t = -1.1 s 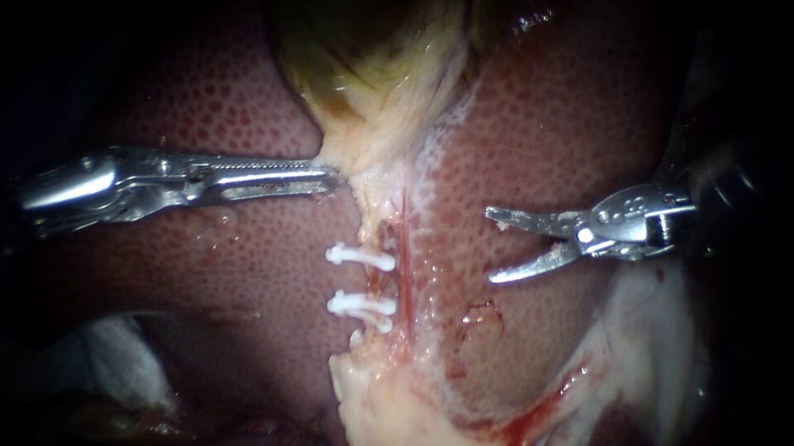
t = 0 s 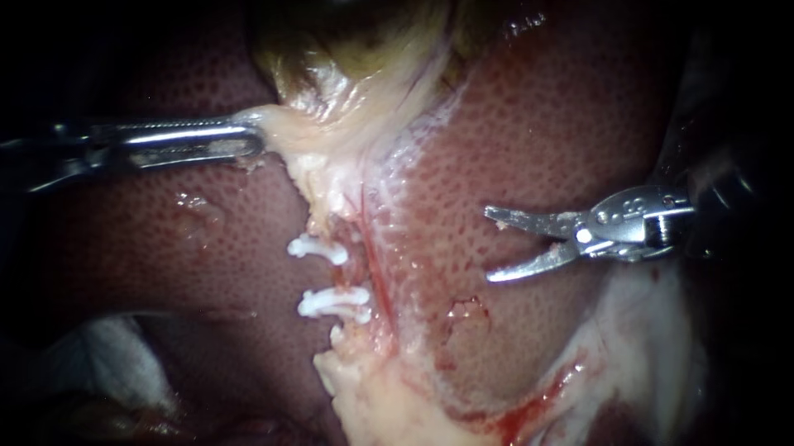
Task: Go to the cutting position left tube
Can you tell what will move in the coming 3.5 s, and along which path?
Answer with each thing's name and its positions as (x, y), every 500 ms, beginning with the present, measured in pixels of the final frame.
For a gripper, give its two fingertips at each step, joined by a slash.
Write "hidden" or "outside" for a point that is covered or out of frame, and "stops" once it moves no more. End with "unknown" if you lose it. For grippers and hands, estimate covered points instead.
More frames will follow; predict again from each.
left gripper: (264, 121)/(266, 141) (263, 127)/(266, 146) (269, 134)/(271, 152) (273, 139)/(275, 159) (277, 145)/(279, 165) (283, 151)/(285, 170) (289, 154)/(291, 173) (292, 155)/(294, 173)
right gripper: (484, 211)/(486, 278) (461, 209)/(456, 274) (406, 253)/(400, 311) (378, 263)/(372, 318) (361, 265)/(353, 317) (350, 276)/(334, 324) (331, 275)/(318, 323) (313, 273)/(308, 323)

